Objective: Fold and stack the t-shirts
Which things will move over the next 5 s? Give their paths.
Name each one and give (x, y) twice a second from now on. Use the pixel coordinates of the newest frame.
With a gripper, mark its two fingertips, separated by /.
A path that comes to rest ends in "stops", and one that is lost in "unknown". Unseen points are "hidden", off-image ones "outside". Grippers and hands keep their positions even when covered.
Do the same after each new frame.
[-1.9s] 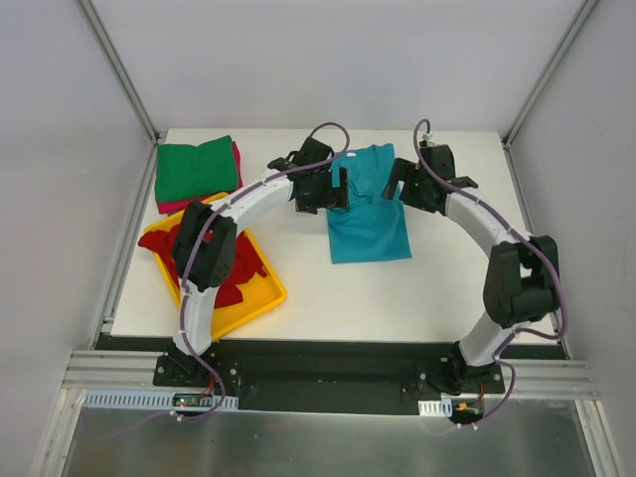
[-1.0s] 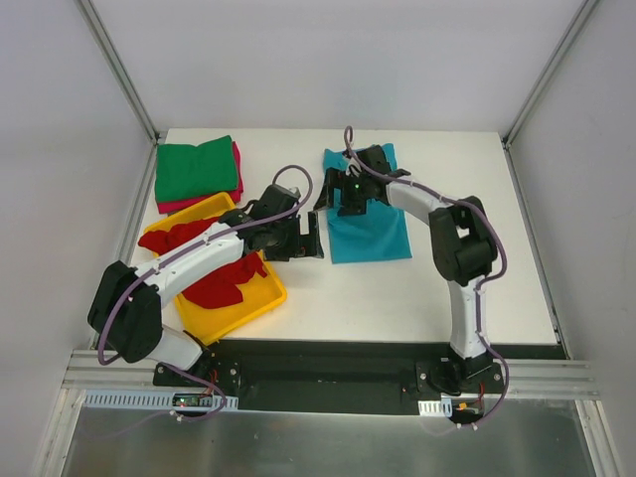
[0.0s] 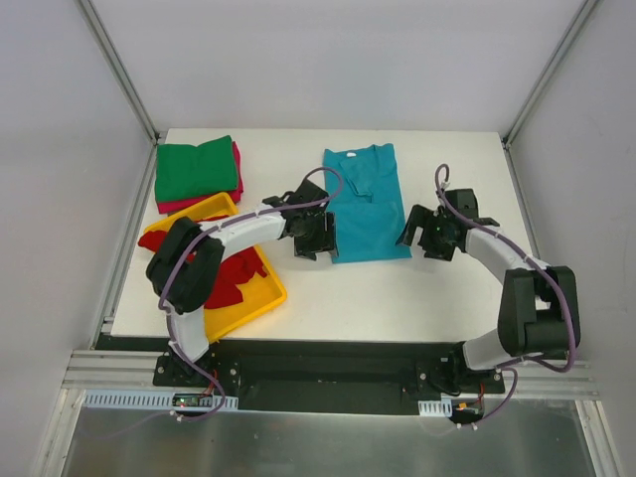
teal t-shirt: (367, 205) (367, 205) (367, 206) (366, 207) (364, 209) (359, 231) (353, 269) (355, 266) (351, 254) (347, 244) (346, 236)
robot's left gripper: (318, 258)/(337, 255) (330, 261)/(339, 259) (338, 263)/(339, 262) (338, 263)/(339, 263) (334, 265)/(335, 265) (328, 274)/(329, 274) (328, 285)/(329, 286) (317, 264)/(317, 264) (308, 244)/(309, 244) (303, 223)/(304, 223) (296, 215)/(303, 212)
robot's right gripper: (397, 243)/(424, 254) (397, 247)/(419, 258) (399, 253)/(415, 261) (406, 255)/(411, 258) (406, 258)/(406, 258) (408, 271)/(408, 271) (410, 282)/(410, 282) (406, 255)/(406, 255) (398, 226)/(398, 226) (381, 204)/(381, 204) (377, 201)/(383, 203)

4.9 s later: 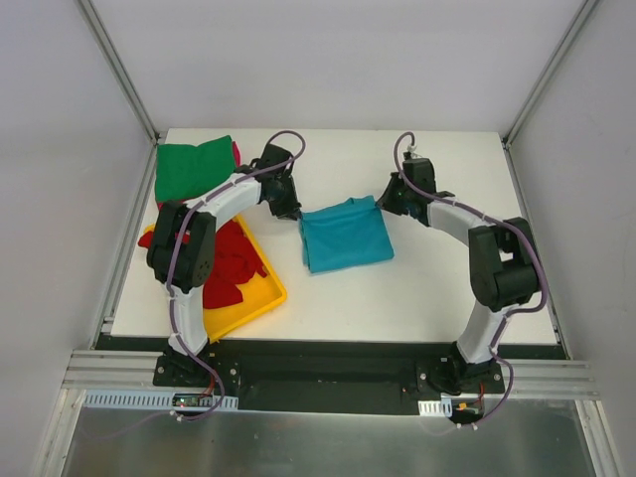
teal t-shirt: (346, 236) (346, 236) (346, 236) (344, 235) (352, 273) (352, 274) (352, 274) (346, 267) (341, 259) (312, 222) (274, 175)
robot's left gripper: (297, 217)/(301, 216) (290, 208)/(319, 199) (312, 215)/(340, 206) (311, 217)/(338, 208) (316, 251)/(348, 249) (300, 249)/(332, 245) (302, 278)/(330, 272) (311, 284)/(325, 280) (318, 265)/(320, 265) (281, 208)/(282, 208) (250, 158)/(251, 158)
robot's right gripper: (378, 203)/(379, 204) (362, 189)/(389, 196) (350, 201)/(374, 212) (351, 203)/(375, 214) (371, 244)/(398, 255) (404, 245)/(432, 258) (407, 261)/(435, 275) (407, 265)/(435, 279) (411, 268)/(440, 280) (415, 274)/(448, 282) (420, 274)/(454, 281)

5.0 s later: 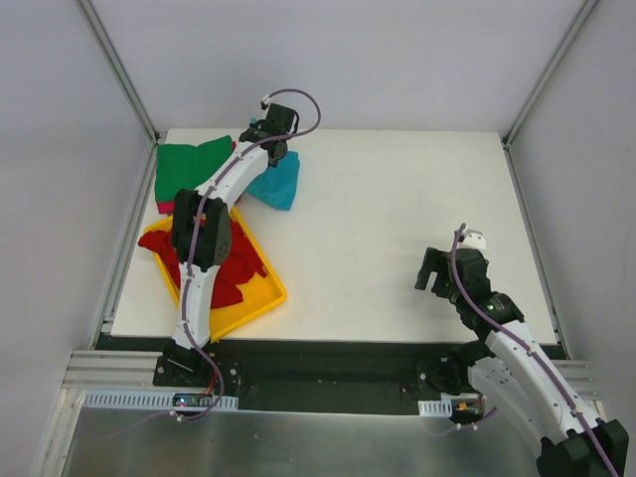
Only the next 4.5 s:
teal t-shirt: (271, 172) (240, 159) (242, 141) (226, 144) (214, 154) (208, 158) (205, 159) (202, 160) (198, 162) (197, 163)
robot's left gripper: (248, 156)/(249, 157) (225, 137)/(226, 138) (225, 119)/(226, 119) (207, 119)/(209, 119) (188, 133)/(190, 133) (178, 151)/(179, 151) (172, 154)/(173, 154) (161, 156)/(167, 156) (142, 150)/(176, 142) (185, 172)/(218, 158)

